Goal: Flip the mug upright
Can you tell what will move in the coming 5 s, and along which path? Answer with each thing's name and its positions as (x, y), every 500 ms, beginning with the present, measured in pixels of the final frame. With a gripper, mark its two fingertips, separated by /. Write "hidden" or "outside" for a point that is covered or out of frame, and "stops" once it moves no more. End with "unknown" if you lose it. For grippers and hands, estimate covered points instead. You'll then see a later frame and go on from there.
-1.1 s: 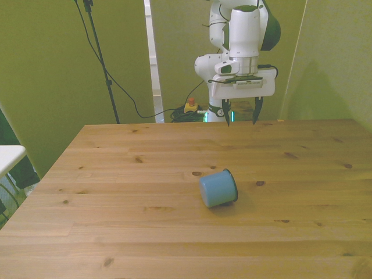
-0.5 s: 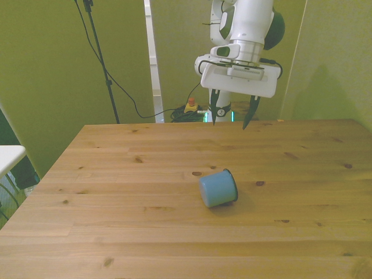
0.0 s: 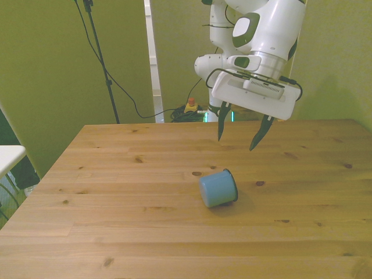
blue mug: (219, 188) (219, 188) (219, 188) (219, 188) (219, 189) (218, 189) (212, 183) (207, 177) (202, 161) (230, 155) (264, 181)
gripper: (220, 139)/(250, 148) (221, 150)/(247, 162) (211, 157)/(234, 174) (206, 162)/(228, 182) (201, 165)/(222, 187) (199, 166)/(219, 188) (200, 172)/(216, 189) (203, 176)/(209, 184) (189, 153)/(190, 153) (213, 147)/(213, 147) (253, 186)/(253, 186)

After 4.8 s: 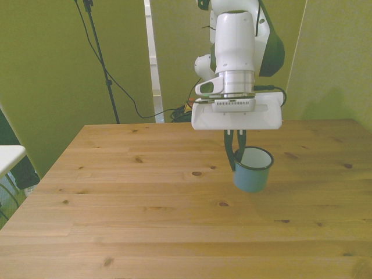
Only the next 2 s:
blue mug: (253, 169) (274, 192) (274, 195) (273, 199) (273, 202)
gripper: (237, 171)/(237, 171) (256, 195)/(256, 195) (257, 203)/(257, 203) (256, 204)/(257, 204) (237, 181)/(252, 180)

